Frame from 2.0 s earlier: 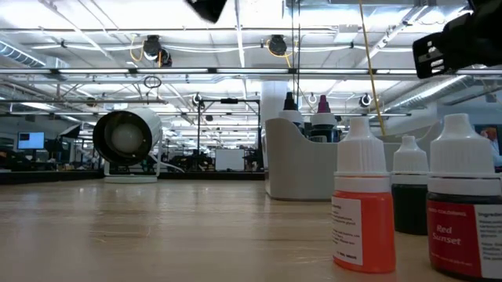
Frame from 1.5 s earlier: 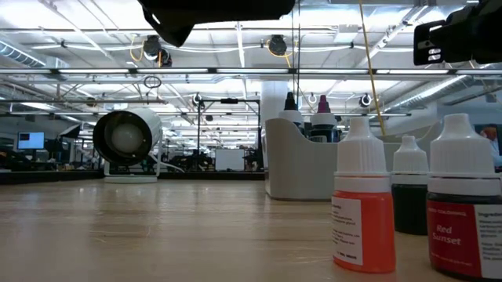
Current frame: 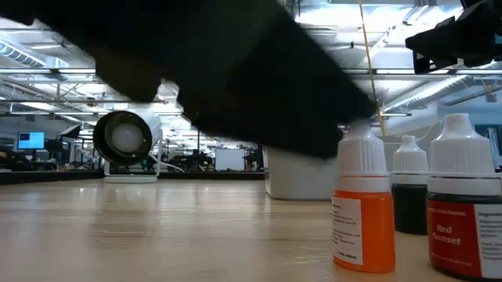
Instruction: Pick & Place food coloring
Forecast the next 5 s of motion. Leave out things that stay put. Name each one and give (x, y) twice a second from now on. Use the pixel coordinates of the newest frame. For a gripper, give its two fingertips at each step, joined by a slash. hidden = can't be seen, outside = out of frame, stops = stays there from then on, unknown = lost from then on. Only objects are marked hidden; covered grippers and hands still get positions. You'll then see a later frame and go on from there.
orange food coloring bottle: (363, 196) (363, 196) (363, 196) (363, 196) (359, 173) (368, 143) (397, 101) (403, 97) (401, 115) (407, 122) (412, 119)
robot's left gripper: (342, 152)/(371, 122) (347, 157)/(377, 131) (357, 170)/(394, 151) (368, 188)/(412, 179) (376, 193)/(392, 191) outside (396, 47)/(405, 41) (402, 97)/(410, 93) (407, 108)/(412, 106) (414, 122)/(420, 120) (420, 120)/(427, 117)
robot's right gripper: (409, 38)/(408, 38) (408, 35)/(408, 36) (408, 35)/(408, 36) (408, 36)/(407, 36) (408, 36)/(407, 36) (408, 36)/(407, 36) (408, 36)/(408, 36) (408, 33)/(407, 33) (407, 25)/(406, 25) stops

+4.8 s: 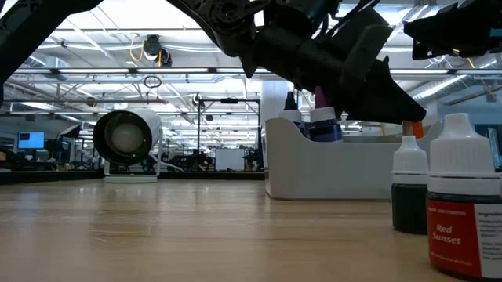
large purple-capped bottle: (326, 137) (327, 137) (346, 141) (342, 142) stops
robot's left gripper: (418, 120)/(424, 118) (417, 121)/(431, 114) outside outside (161, 54)/(161, 54) (160, 72)/(159, 69) stops
robot's right gripper: (407, 23)/(406, 24) (407, 23)/(406, 23) (408, 26)/(407, 27) (408, 26)/(407, 27) (407, 24)/(407, 24) (407, 24)/(407, 24) (407, 23)/(407, 24) (407, 23)/(407, 24) (408, 24)/(407, 24) outside outside

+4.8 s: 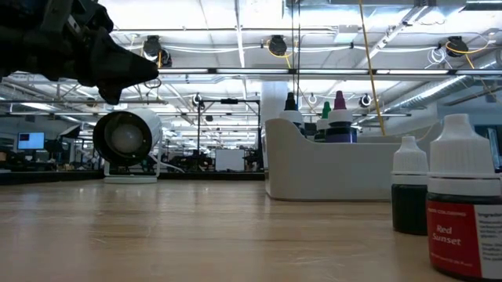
robot's right gripper: outside outside outside outside outside outside outside outside (370, 8)/(368, 11) (374, 100)/(373, 100) (373, 143)/(373, 143)

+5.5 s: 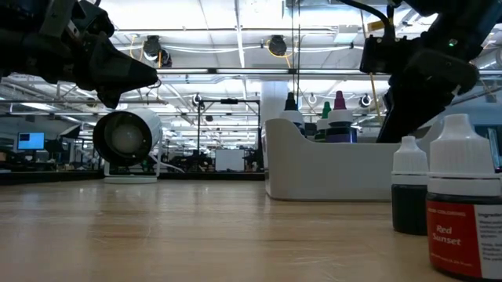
robot's right gripper: (379, 148)/(378, 148) (377, 149)/(376, 149) (374, 148)/(373, 148) (371, 141)/(369, 142) outside outside outside outside/(494, 21) outside/(486, 123) outside outside

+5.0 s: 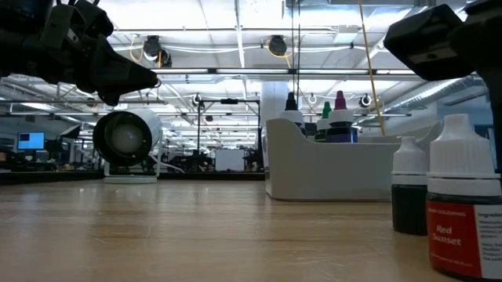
small blackish food coloring bottle: hidden hidden (405, 3) (385, 126) hidden hidden hidden hidden hidden hidden hidden
robot's right gripper: outside outside outside/(398, 3) (383, 125)/(379, 126) (375, 153)/(372, 153) (375, 158)/(372, 157) (375, 158)/(372, 157) (376, 157)/(372, 157) (380, 158)/(374, 158) (383, 95)/(378, 99) (419, 30)/(418, 30)

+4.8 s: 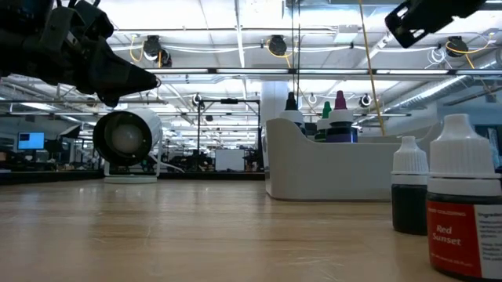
robot's left gripper: (159, 84)/(157, 80) (156, 94)/(154, 91) (159, 75)/(156, 70) outside outside (423, 62)/outside (419, 134)/outside (424, 176)/outside (426, 178)/outside (454, 234)/outside (444, 200)/outside
robot's right gripper: (404, 22)/(403, 23) (431, 58)/(431, 58) (435, 74)/(434, 74) (434, 61)/(434, 61) (433, 56)/(433, 56) (433, 56)/(433, 56) (432, 57)/(432, 57) (424, 62)/(424, 62) stops

